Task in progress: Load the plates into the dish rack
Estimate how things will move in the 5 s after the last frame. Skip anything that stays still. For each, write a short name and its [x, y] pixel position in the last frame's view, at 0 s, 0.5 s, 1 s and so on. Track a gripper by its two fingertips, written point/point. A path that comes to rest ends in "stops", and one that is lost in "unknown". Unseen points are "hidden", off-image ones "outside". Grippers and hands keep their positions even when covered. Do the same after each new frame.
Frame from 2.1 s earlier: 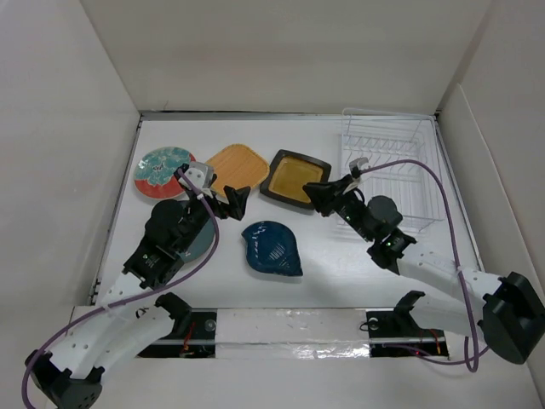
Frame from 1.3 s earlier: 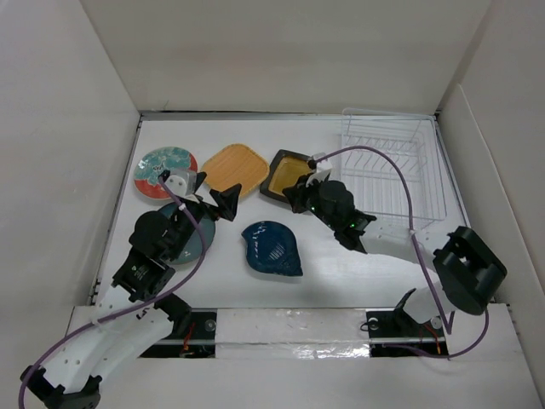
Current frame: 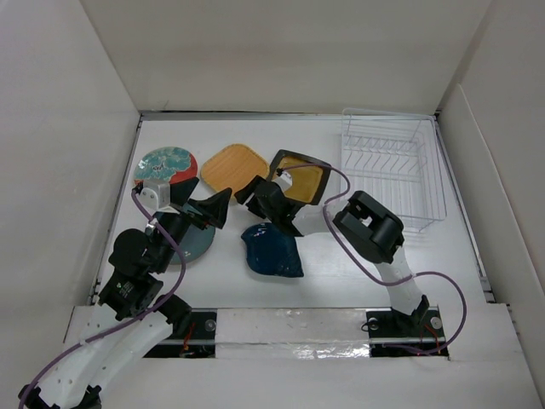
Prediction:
woven orange square plate: [236, 170] [234, 168] [231, 167] [238, 159] [289, 132] [421, 129] [435, 132] [442, 134] [439, 134] [433, 130] [432, 136]
robot's left gripper: [199, 177]/[231, 187] [201, 177]/[233, 188] [203, 177]/[235, 189] [204, 177]/[236, 189] [205, 178]/[237, 192] [213, 183]/[242, 201] [211, 186]/[239, 206] [205, 187]/[233, 209] stops
robot's right gripper: [237, 193]/[250, 201] [240, 189]/[246, 195] [243, 186]/[244, 187] [248, 177]/[249, 178] [298, 139]/[299, 139] [437, 119]/[438, 119] [456, 121]/[458, 121] [460, 121]/[462, 121] [452, 115]/[454, 115] [447, 118]/[449, 117] [444, 125]/[445, 125]

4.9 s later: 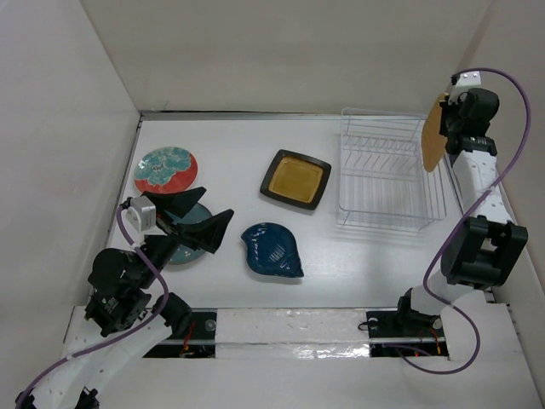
woven orange square plate: [436, 133] [422, 145] [424, 146] [428, 147] stops
round teal plate: [182, 232] [182, 232] [182, 232] [182, 232] [182, 232] [182, 232] [182, 232] [182, 232] [180, 236] [194, 232] [208, 195]
robot's left gripper: [206, 187]/[234, 208] [207, 187]/[234, 208] [207, 187]/[235, 208] [211, 186]/[239, 206] [205, 180]/[237, 190] [192, 177]/[225, 180] [203, 178]/[236, 183] [206, 178]/[239, 185] [207, 179]/[238, 185] [216, 180]/[218, 181] [198, 178]/[222, 183]
robot's right gripper: [449, 117]/[450, 117] [435, 133]/[437, 133] [431, 134]/[445, 135] [425, 105]/[447, 110] [338, 109]/[338, 109] [216, 165]/[224, 163] [200, 209]/[209, 207] [202, 224]/[209, 223] [203, 224]/[203, 224] [214, 228]/[214, 228] [224, 194]/[224, 194]

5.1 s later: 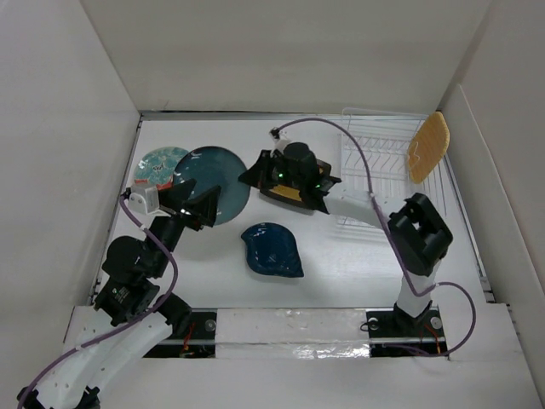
round teal plate: [211, 186] [362, 123] [419, 120] [426, 125] [418, 128] [413, 131] [419, 131] [420, 137] [415, 145] stops
robot's left gripper: [197, 178]/[219, 184] [213, 184]/[228, 191] [208, 187]/[225, 199] [204, 188]/[221, 201] [203, 188]/[222, 201] [203, 188]/[222, 201] [203, 188]/[222, 201] [203, 188]/[222, 201] [205, 189]/[220, 200] [216, 192]/[218, 193] [238, 189]/[240, 189]
robot's right gripper: [240, 177]/[240, 177] [388, 117]/[388, 117] [455, 116]/[455, 116] [452, 119]/[452, 119] [440, 120]/[440, 120] [432, 126]/[432, 126] [446, 119]/[446, 119] [442, 132]/[442, 132] [434, 142]/[434, 142] [432, 122]/[450, 130] [386, 137]/[386, 137]

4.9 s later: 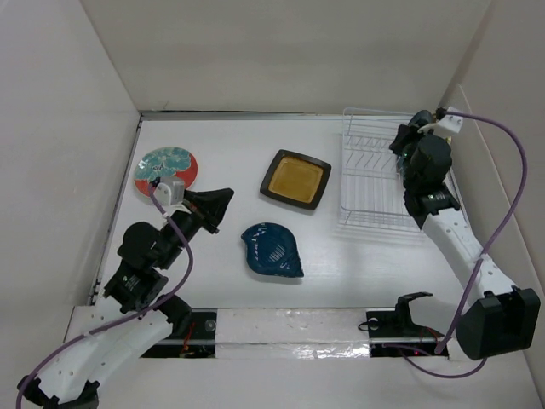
dark blue leaf-shaped plate: [272, 250] [272, 250] [272, 250] [271, 251] [265, 251] [275, 226] [365, 130] [403, 120] [414, 128] [405, 141] [401, 148]
robot's left gripper: [232, 188]/[234, 189] [253, 189]/[255, 190] [242, 177]/[247, 179] [242, 178]/[249, 181] [240, 179]/[248, 183] [230, 179]/[242, 185] [235, 190]/[247, 201] [234, 196]/[246, 209] [234, 196]/[245, 209] [235, 195]/[247, 208] [238, 194]/[250, 206]
robot's right gripper: [403, 124]/[403, 124] [331, 179]/[331, 179] [286, 232]/[299, 226] [284, 246]/[295, 242] [276, 245]/[277, 245] [286, 209]/[286, 209] [392, 120]/[393, 120] [416, 106]/[417, 106] [427, 114]/[427, 114] [418, 129]/[419, 129] [412, 140]/[412, 140]

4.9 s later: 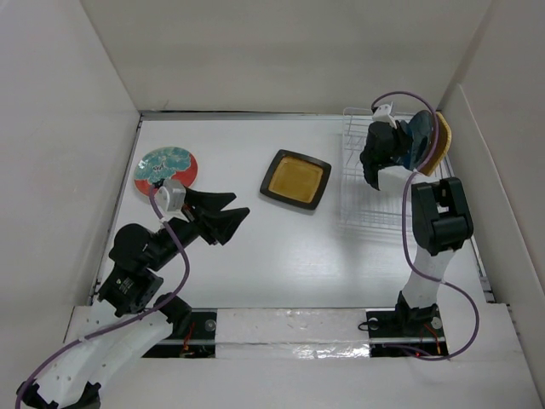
black and amber square plate: [295, 179] [295, 179] [295, 179] [295, 179] [295, 179] [295, 179] [295, 179] [298, 180] [295, 187] [280, 185] [267, 184]
robot's left gripper: [237, 194]/[249, 206] [240, 193]/[253, 205] [256, 197]/[257, 198] [267, 205]/[268, 205] [266, 171]/[276, 171] [259, 171]/[268, 170] [267, 176]/[273, 175] [273, 180]/[279, 179] [273, 186]/[275, 186] [258, 168]/[260, 168] [250, 157]/[251, 157]
robot's right gripper: [413, 138]/[413, 138] [408, 140]/[413, 140] [395, 125]/[402, 128] [335, 184]/[335, 184] [323, 199]/[323, 199] [324, 198]/[324, 198] [322, 199]/[322, 199] [321, 201]/[321, 201] [321, 202]/[321, 202] [305, 211]/[322, 204] [301, 202]/[318, 200]

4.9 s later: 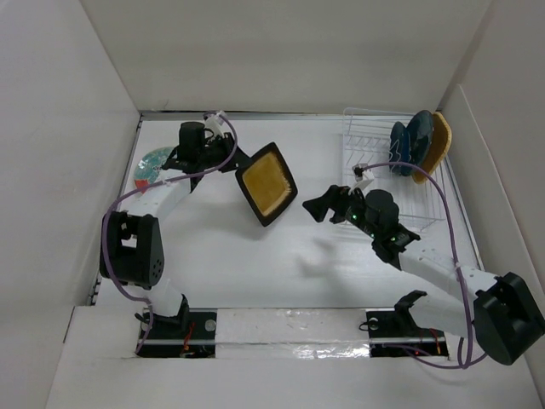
black and amber square plate: [267, 184] [268, 182] [271, 176] [276, 169] [276, 175] [282, 191] [327, 166] [391, 128] [398, 121] [394, 118] [387, 128]
robot's left gripper: [251, 160]/[253, 160] [250, 160]/[252, 159] [250, 154]/[252, 153] [254, 144]/[255, 144] [249, 157]/[250, 157] [238, 165]/[248, 163] [213, 156]/[229, 157] [242, 191]/[244, 192] [241, 194]/[253, 201] stops
robot's right gripper: [303, 203]/[320, 200] [297, 203]/[313, 203] [291, 200]/[306, 205] [278, 193]/[290, 199] [287, 185]/[289, 185] [296, 188]/[297, 188] [337, 169]/[340, 169] [412, 127]/[416, 128] [414, 117]/[418, 118] [405, 117]/[409, 117] [398, 128]/[401, 129]

